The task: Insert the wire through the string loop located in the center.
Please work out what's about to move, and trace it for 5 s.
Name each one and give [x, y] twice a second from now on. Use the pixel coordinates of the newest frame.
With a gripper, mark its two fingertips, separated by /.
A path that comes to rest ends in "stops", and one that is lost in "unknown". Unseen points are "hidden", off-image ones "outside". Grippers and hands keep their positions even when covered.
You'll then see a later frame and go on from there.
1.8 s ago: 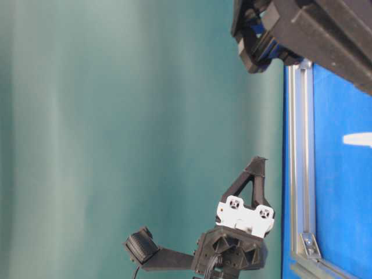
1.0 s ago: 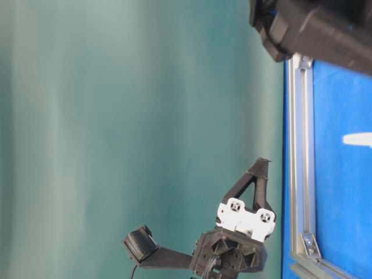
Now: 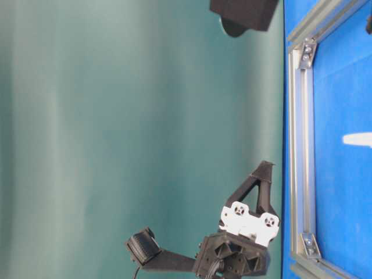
left gripper: [268, 162]/[270, 163] [269, 163]/[271, 164] [270, 163]/[272, 164] [270, 163]/[272, 164] [270, 163]/[272, 164] [270, 164]/[273, 165] [271, 164]/[273, 166] [274, 167]/[276, 168] [276, 169]/[278, 170] stops

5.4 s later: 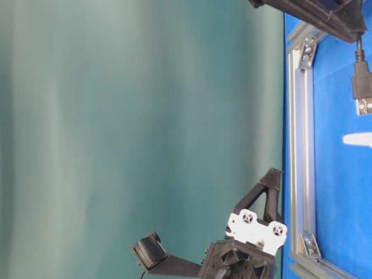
black USB cable: [363, 81] [364, 81] [365, 87] [368, 137] [370, 174] [369, 180] [369, 180] [369, 180] [369, 177] stops
left gripper: [276, 169]/[278, 170] [277, 170]/[279, 171] [278, 170]/[280, 172] [279, 171]/[281, 172] [279, 171]/[281, 173] [289, 170]/[292, 171] [321, 170]/[327, 172] [354, 179]/[363, 183] [353, 177]/[371, 190] [358, 176]/[371, 188] [364, 175]/[371, 187]
right gripper: [355, 41]/[363, 34] [356, 41]/[365, 34] [359, 47]/[367, 41] [365, 96]/[370, 89] [369, 131]/[371, 125] [367, 137]/[371, 131] stops

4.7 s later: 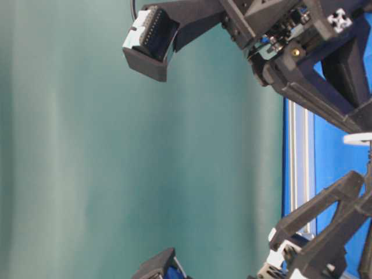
left gripper: [359, 174]/[371, 186] [366, 175]/[371, 187] [371, 177]/[371, 188] [371, 177]/[371, 188] [371, 175]/[371, 186] [371, 170]/[371, 174] [371, 170]/[371, 174] [371, 171]/[371, 174] outside outside outside
right gripper: [367, 137]/[371, 131] [367, 137]/[371, 131] [367, 137]/[371, 131] [367, 137]/[371, 131] [367, 137]/[371, 131] [367, 137]/[371, 131] [364, 136]/[371, 130] [360, 135]/[371, 128] [356, 131]/[371, 122] [353, 128]/[371, 116] [351, 125]/[371, 112]

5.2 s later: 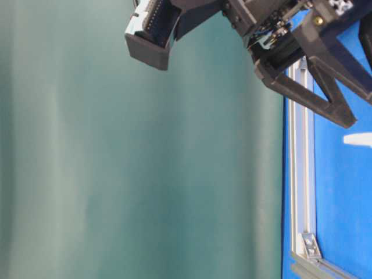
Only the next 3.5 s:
right gripper: [351, 124]/[371, 110] [351, 124]/[371, 110] [350, 127]/[371, 113] [327, 123]/[353, 107] [299, 116]/[328, 99] [287, 113]/[317, 96] stops

